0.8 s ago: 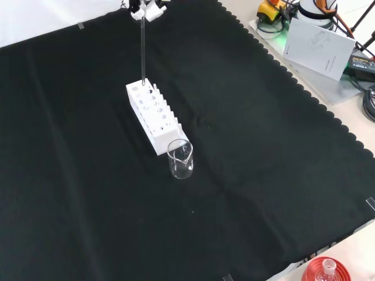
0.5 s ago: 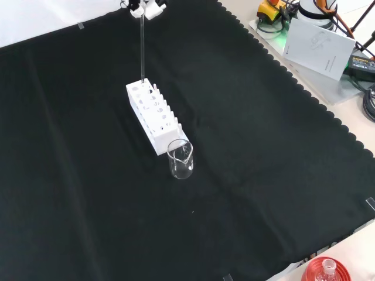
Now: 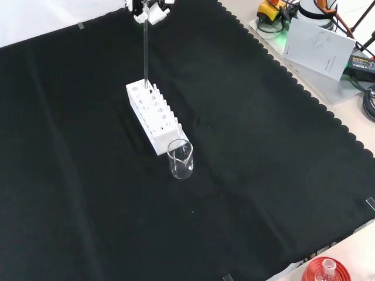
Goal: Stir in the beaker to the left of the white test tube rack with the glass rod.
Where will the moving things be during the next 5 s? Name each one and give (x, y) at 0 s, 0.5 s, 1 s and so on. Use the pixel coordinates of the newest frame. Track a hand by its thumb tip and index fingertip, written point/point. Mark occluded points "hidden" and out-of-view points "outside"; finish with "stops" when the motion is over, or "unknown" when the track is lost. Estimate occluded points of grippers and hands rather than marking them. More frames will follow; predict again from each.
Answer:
glass stirring rod: (146, 46) (152, 54) (158, 62) (166, 72) (183, 92) (196, 108) (193, 108) (188, 107) (185, 110) (185, 116) (185, 123)
white and black robot hand: (150, 17)/(142, 18) (156, 25)/(149, 26) (163, 32)/(155, 34) (171, 42)/(164, 45) (190, 63)/(184, 67) (203, 80)/(197, 84) (200, 79)/(193, 84) (193, 78)/(187, 83) (189, 82)/(183, 87) (189, 89)/(182, 94) (189, 97)/(183, 102)

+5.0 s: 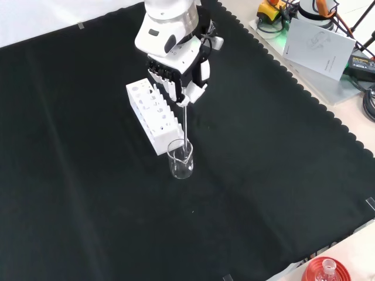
glass stirring rod: (185, 123) (177, 128) (169, 133) (166, 122) (174, 121) (175, 129) (173, 138) (169, 132) (172, 123) (176, 124) (178, 132)
white and black robot hand: (189, 97)/(183, 102) (180, 104)/(173, 109) (171, 110)/(164, 116) (165, 98)/(159, 104) (176, 96)/(170, 102) (178, 104)/(172, 110) (176, 113)/(169, 120) (169, 107)/(163, 113) (174, 96)/(168, 102) (179, 98)/(173, 104) (182, 107)/(176, 113)

